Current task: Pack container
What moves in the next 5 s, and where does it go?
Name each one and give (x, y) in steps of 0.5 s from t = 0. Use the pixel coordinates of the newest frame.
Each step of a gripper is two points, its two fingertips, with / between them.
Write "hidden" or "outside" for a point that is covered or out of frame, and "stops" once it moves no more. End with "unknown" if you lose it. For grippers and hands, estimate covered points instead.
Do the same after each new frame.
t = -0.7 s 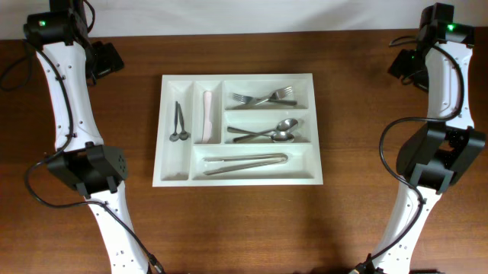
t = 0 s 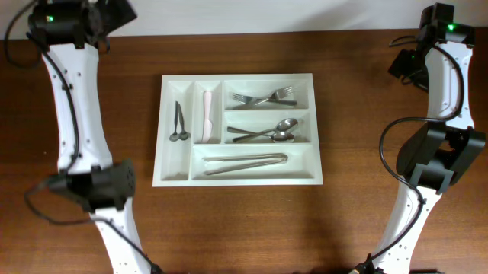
robot's left gripper: (87, 25)/(124, 5) (70, 58)/(113, 34) (78, 132)/(120, 113) (107, 162)/(149, 155) (123, 173)/(163, 169) (127, 186)/(165, 181) stops
robot's right gripper: (400, 76)/(432, 93) (400, 76)/(432, 93) (400, 76)/(432, 93) (400, 76)/(432, 93) (400, 76)/(432, 93) (400, 76)/(432, 93) (400, 76)/(432, 93) (400, 76)/(432, 93) (383, 34)/(422, 52) (377, 68)/(420, 87) (375, 128)/(411, 141)

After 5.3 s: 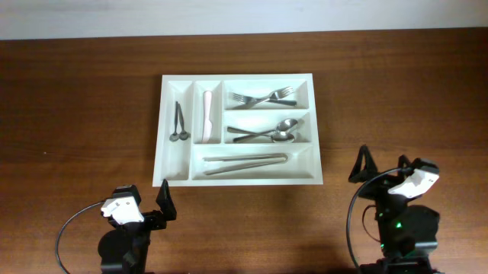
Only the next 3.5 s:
robot's right gripper: (363, 147)/(399, 156) (354, 160)/(389, 168) (348, 165)/(385, 170) stops

